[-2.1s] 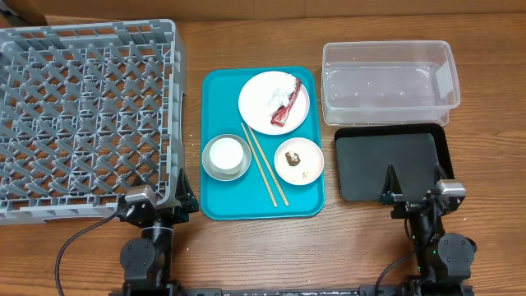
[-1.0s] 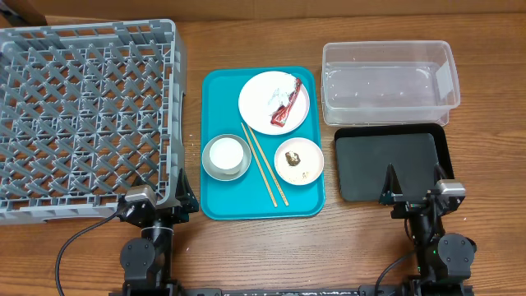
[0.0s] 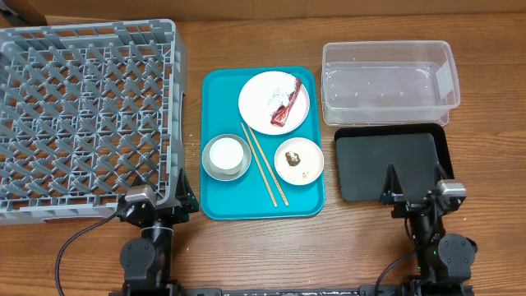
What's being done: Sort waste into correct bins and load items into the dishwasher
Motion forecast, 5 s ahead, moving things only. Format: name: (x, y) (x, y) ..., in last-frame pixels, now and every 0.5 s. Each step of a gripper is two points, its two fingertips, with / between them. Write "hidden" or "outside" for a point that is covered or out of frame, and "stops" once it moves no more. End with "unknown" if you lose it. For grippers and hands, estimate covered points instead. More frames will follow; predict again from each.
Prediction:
red wrapper: (286, 104) (286, 104) (286, 104) (286, 104) (286, 104) (286, 104) (286, 104) (284, 106) (291, 95) (335, 77) (391, 78)
crumpled white napkin: (279, 95) (279, 95) (279, 95) (279, 95) (279, 95) (279, 95) (279, 95) (279, 95) hidden (329, 50) (383, 59)
robot's left gripper: (141, 178)/(181, 170) (141, 182)/(181, 174) (127, 176)/(171, 164) (126, 177)/(172, 164) (112, 190)/(157, 171) stops
robot's right gripper: (391, 165)/(435, 164) (391, 166)/(431, 169) (398, 154)/(442, 161) (391, 138)/(434, 147) (344, 115)/(385, 116) (268, 76)/(309, 71) (264, 87)/(301, 92) (266, 99)/(297, 106) (284, 104)/(284, 104) (353, 46)/(353, 46) (387, 51)/(414, 67)

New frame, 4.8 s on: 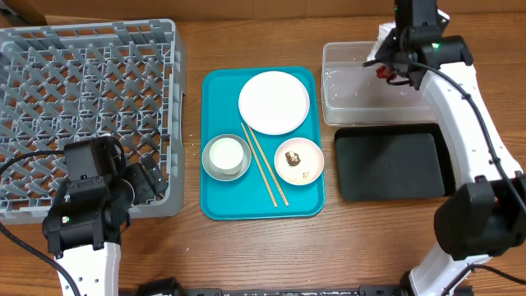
red wrapper: (389, 67) (394, 95) stops
crumpled white napkin: (390, 43) (374, 83) stops
pink bowl: (298, 161) (298, 161) (298, 161) (298, 161) (298, 161) (299, 163) (305, 163) (343, 148) (363, 144) (355, 148) (367, 144)
brown food scrap: (293, 159) (293, 159) (293, 159) (293, 159) hidden hidden hidden hidden (367, 151) hidden (392, 154)
white rice: (298, 164) (298, 164) (298, 164) (298, 164) (298, 164) (299, 166) (305, 166) (343, 151) (367, 149) (366, 160) (373, 164)
robot's right gripper: (397, 55)/(401, 58) (383, 62)/(420, 83) (388, 99)/(434, 116) (317, 152)/(351, 149) (265, 172)/(285, 167) (272, 173)/(282, 172) (281, 169)/(282, 169) (315, 142)/(315, 142) (354, 135)/(354, 135) (345, 142)/(345, 142) (365, 131)/(365, 131)

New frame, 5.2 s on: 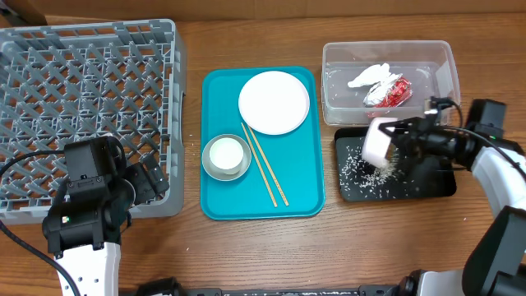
pink bowl: (379, 141) (399, 137) (397, 136) (396, 136) (376, 156) (356, 143) (310, 132) (294, 149) (290, 150) stops
brown food scrap: (392, 154) (415, 164) (415, 164) (415, 164) (415, 164) (415, 164) hidden (415, 164) stops
white rice: (380, 164) (394, 169) stops
robot's right gripper: (380, 127)/(380, 127) (404, 122)/(404, 122) (406, 120)/(406, 120) (407, 119)/(406, 119) (374, 142)/(374, 142) (336, 140)/(336, 140) (290, 144)/(290, 144) (275, 159)/(275, 159) (267, 166)/(280, 160) (248, 155)/(262, 150) (239, 159)/(253, 155)

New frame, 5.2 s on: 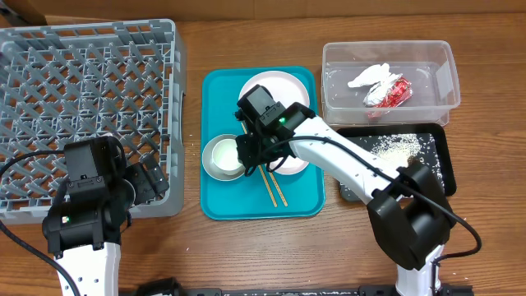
white cup: (228, 156) (232, 160) (246, 141) (258, 113) (249, 116) (248, 117) (250, 114) (231, 108) (163, 124) (100, 146) hidden
robot's left gripper: (114, 192)/(157, 171) (114, 192)/(157, 171) (121, 184)/(163, 164) (188, 123)/(220, 128) (236, 111)/(254, 133) (244, 118)/(254, 139) (246, 120)/(254, 138) (222, 107)/(239, 118) (148, 139)/(173, 135) (86, 168)/(112, 154) (94, 171)/(117, 157)
robot's right gripper: (241, 159)/(250, 157) (245, 162)/(246, 162) (257, 146)/(257, 146) (278, 111)/(278, 111) (265, 120)/(265, 120) (263, 123)/(263, 123) (262, 123)/(262, 123) (289, 123)/(303, 125) (366, 119)/(384, 124) (405, 121)/(425, 128) (405, 123)/(426, 130)

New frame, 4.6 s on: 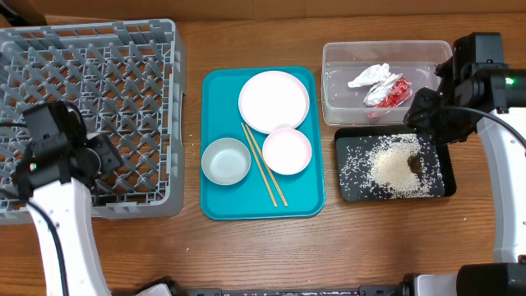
white cup: (92, 150) hidden (105, 163) stops
grey bowl: (226, 161) (226, 161) (226, 161) (226, 161) (226, 161) (225, 162) (216, 154) (193, 112) (175, 106) (156, 99) (141, 98)
robot's left gripper: (86, 169)/(111, 154) (96, 173)/(121, 158) (90, 157)/(124, 136) (192, 126)/(226, 128) (233, 156)/(259, 164) (237, 171)/(253, 177) (245, 170)/(245, 170) (210, 103)/(210, 103) (163, 92)/(163, 92) (163, 91)/(163, 91) (144, 94)/(144, 94)
robot's right gripper: (405, 121)/(425, 128) (405, 124)/(425, 131) (410, 125)/(430, 133) (432, 118)/(465, 143) (431, 118)/(463, 144) stops

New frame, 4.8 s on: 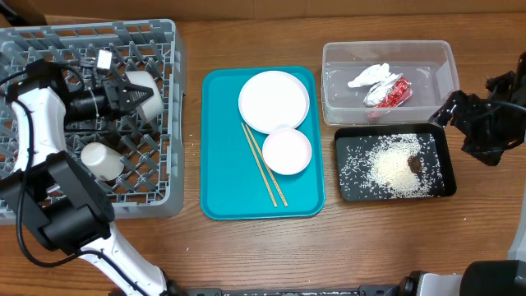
pink bowl: (287, 151) (287, 151) (287, 151) (287, 151) (287, 151) (287, 151) (286, 151) (283, 151) (280, 151) (257, 108) (186, 73)
grey bowl: (145, 95) (136, 103) (128, 110) (120, 118) (115, 127) hidden (115, 127) stops
wooden chopstick: (259, 164) (259, 164) (259, 164) (259, 164) (259, 164) (259, 164) (257, 165) (245, 169) (233, 173) stops
wooden chopstick: (268, 166) (268, 166) (268, 166) (268, 166) (268, 166) (268, 166) (267, 167) (260, 170) (253, 173) stops
robot's left gripper: (152, 91)/(152, 91) (139, 102)/(139, 102) (133, 133)/(142, 124) (114, 136)/(135, 118) (117, 114)/(153, 107) (233, 81)/(270, 102) (289, 124)/(321, 151) (290, 162)/(306, 174) (296, 167)/(296, 167) (283, 108)/(283, 108) (204, 65)/(204, 65)
robot's right gripper: (430, 121)/(462, 147) (430, 122)/(462, 147) (429, 123)/(462, 149) (429, 123)/(462, 149) (429, 123)/(462, 149) (429, 125)/(464, 153) (431, 128)/(470, 156) stops

